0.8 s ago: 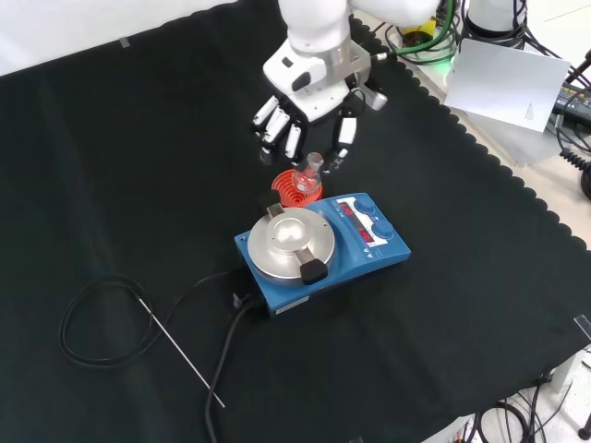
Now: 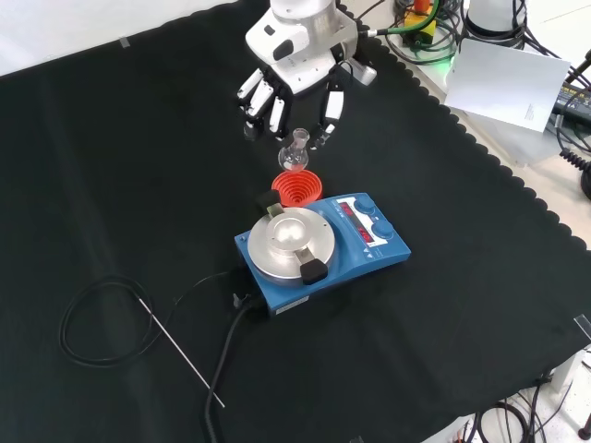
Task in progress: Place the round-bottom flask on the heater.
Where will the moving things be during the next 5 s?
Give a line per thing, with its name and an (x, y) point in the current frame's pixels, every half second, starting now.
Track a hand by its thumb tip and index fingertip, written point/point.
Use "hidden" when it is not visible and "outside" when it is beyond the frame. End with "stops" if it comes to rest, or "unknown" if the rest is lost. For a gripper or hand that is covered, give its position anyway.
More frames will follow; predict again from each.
glass round-bottom flask: (295, 153) (301, 165) (301, 178) (299, 193) (297, 203) (295, 221) (293, 218) (291, 221) (290, 227) stops
white robot hand: (311, 145)/(288, 141) (317, 155)/(294, 152) (318, 168)/(295, 167) (315, 182)/(292, 183) (312, 191)/(290, 194) (310, 204)/(287, 209) (306, 200)/(283, 206) (305, 202)/(281, 209) (305, 205)/(264, 215) (310, 193)/(259, 203) (315, 182)/(258, 189)

